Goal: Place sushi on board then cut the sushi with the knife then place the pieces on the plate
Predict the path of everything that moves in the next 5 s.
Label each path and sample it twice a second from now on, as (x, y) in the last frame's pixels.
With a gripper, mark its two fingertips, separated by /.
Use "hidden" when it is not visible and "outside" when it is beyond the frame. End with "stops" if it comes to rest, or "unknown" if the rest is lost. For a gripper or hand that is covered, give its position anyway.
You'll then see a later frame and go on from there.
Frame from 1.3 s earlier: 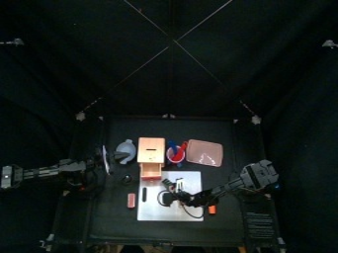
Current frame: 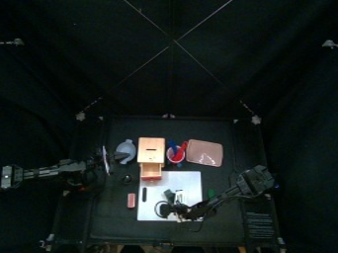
dark green sushi roll: (171, 196) (171, 199) (171, 199) (171, 197) (171, 196) (171, 197) (171, 198) (171, 201) stops

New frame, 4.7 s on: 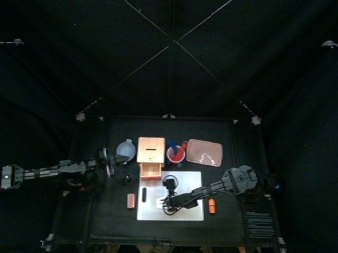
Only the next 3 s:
left gripper: (130, 157)/(130, 158) (130, 157)/(130, 158) (130, 155)/(130, 157) (130, 153)/(130, 154) (130, 151)/(130, 152) stops
right gripper: (176, 203)/(165, 203) (176, 202)/(164, 203) (174, 195)/(165, 201) (171, 184)/(167, 192) (180, 170)/(178, 179) (194, 152)/(188, 157) (189, 143)/(182, 140)

